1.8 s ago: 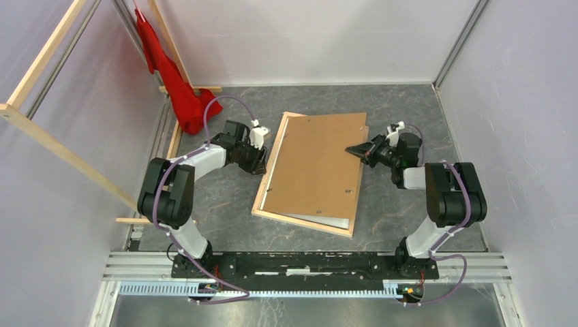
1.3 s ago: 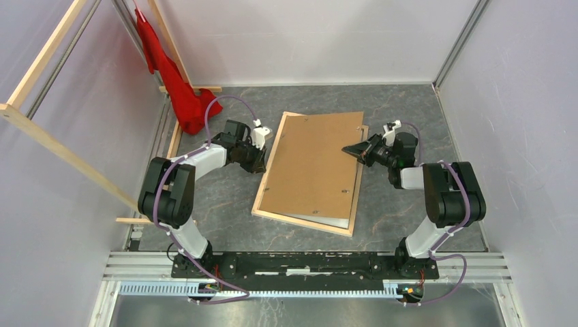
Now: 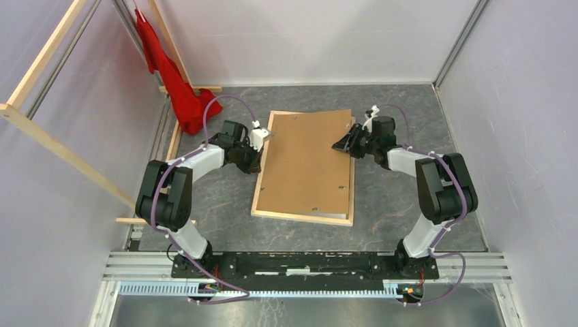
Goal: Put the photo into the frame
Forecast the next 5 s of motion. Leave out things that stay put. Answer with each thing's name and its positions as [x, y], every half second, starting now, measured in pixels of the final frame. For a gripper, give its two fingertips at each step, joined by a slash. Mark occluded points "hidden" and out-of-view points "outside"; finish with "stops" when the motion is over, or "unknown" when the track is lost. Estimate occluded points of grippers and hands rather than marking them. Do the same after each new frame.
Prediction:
robot's right gripper: [333, 147]/[338, 150] [322, 155]/[341, 159] [324, 154]/[347, 153] [325, 155]/[348, 153] [329, 145]/[352, 146] [342, 136]/[360, 138] [332, 153]/[346, 154] [329, 150]/[345, 151] [336, 141]/[342, 141] [293, 186]/[298, 184] [273, 200]/[278, 198]

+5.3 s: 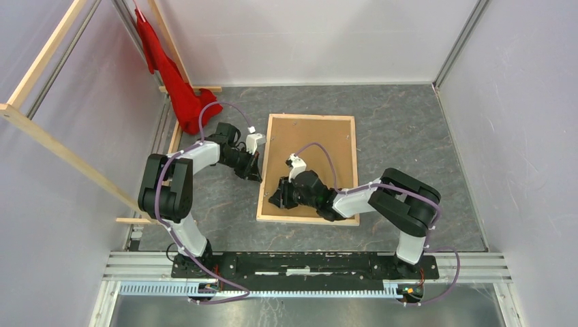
robot's left gripper: [262, 181]/[262, 181] [262, 181]/[262, 181] [262, 181]/[262, 181] [262, 181]/[262, 181] [260, 175]/[260, 175] [262, 157]/[264, 157] [263, 159]/[264, 160] [264, 161]/[265, 162] [264, 162]/[265, 162] [264, 162]/[265, 162] [262, 172]/[262, 172]
robot's right gripper: [270, 199]/[274, 198] [265, 196]/[269, 195] [263, 195]/[267, 194] [262, 193]/[265, 192] [276, 174]/[281, 173] [278, 145]/[283, 146] [270, 142]/[274, 143] [271, 140]/[275, 140] [270, 138]/[274, 138] [269, 137]/[273, 138] [320, 125]/[330, 128]

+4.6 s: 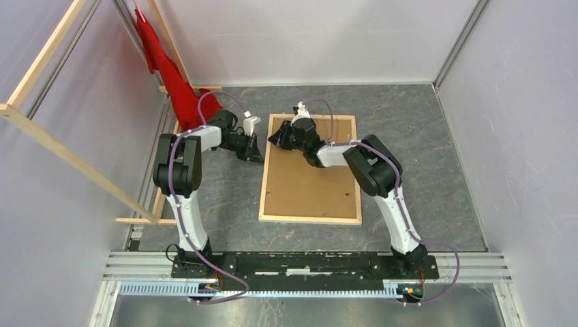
robot's left gripper: [264, 163]/[264, 163] [262, 174]/[262, 174] [266, 187]/[267, 188] [288, 214]/[288, 216] [280, 201]/[284, 216] [228, 133]/[238, 141] [228, 153]/[237, 160] [234, 182]/[240, 193] [234, 173]/[241, 183] [243, 185]/[246, 187] [245, 187]/[246, 187]
robot's right gripper: [270, 139]/[274, 139] [335, 122]/[346, 127] [347, 131]/[358, 138] [301, 116]/[311, 120] [305, 107]/[322, 111] [353, 149]/[373, 157] [357, 171]/[376, 181] [352, 152]/[370, 162] [357, 139]/[377, 146] [291, 180]/[302, 177] [255, 188]/[263, 185]

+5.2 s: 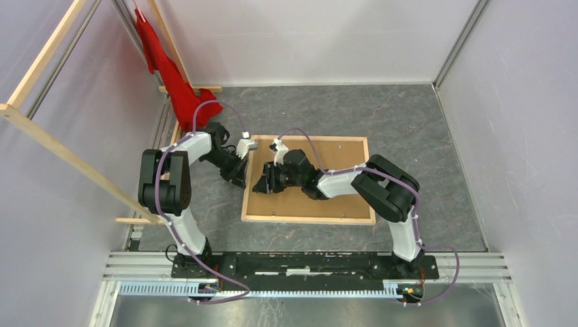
robot's right gripper: [253, 189]/[259, 187] [258, 191]/[260, 191] [257, 192]/[258, 192] [255, 191]/[256, 191] [259, 187]/[260, 187] [256, 191]/[257, 191] [254, 191]/[255, 191] [252, 191]/[253, 191] [252, 191]/[252, 191] [251, 190]/[252, 190] [262, 183]/[270, 181]

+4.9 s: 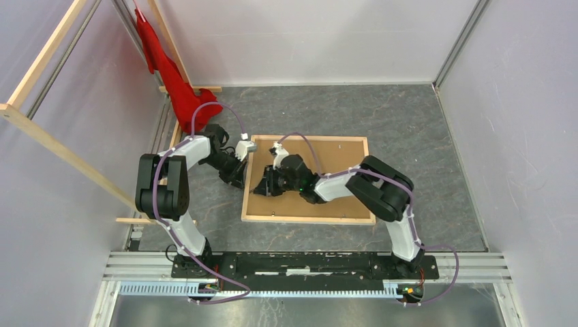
robot's left gripper: [244, 188]/[244, 188] [242, 190]/[242, 190] [243, 190]/[244, 191] [243, 190]/[244, 191] [243, 190]/[244, 191] [243, 190]/[243, 191] [242, 195]/[242, 196] [247, 207]/[248, 208] [262, 232]/[264, 238] [264, 217]/[266, 233] [229, 149]/[238, 158]
robot's right gripper: [255, 190]/[258, 189] [275, 173]/[282, 172] [252, 190]/[253, 190] [252, 191]/[253, 191] [251, 191]/[251, 191] [250, 187]/[255, 186] [329, 136]/[350, 138] [352, 150]/[372, 157] [314, 120]/[333, 124] [323, 114]/[343, 118] [347, 158]/[368, 165]

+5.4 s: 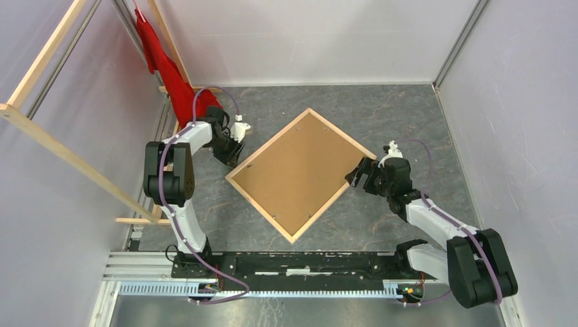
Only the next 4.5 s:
robot's left gripper: [231, 164]/[236, 168] [237, 182]/[240, 185] [240, 189]/[245, 194] [246, 193]/[248, 195] stops
robot's right gripper: [346, 177]/[365, 183] [339, 162]/[357, 169] [345, 143]/[361, 149] [310, 173]/[323, 174] [271, 196]/[282, 195] [257, 198]/[265, 197] [253, 199]/[260, 197] stops

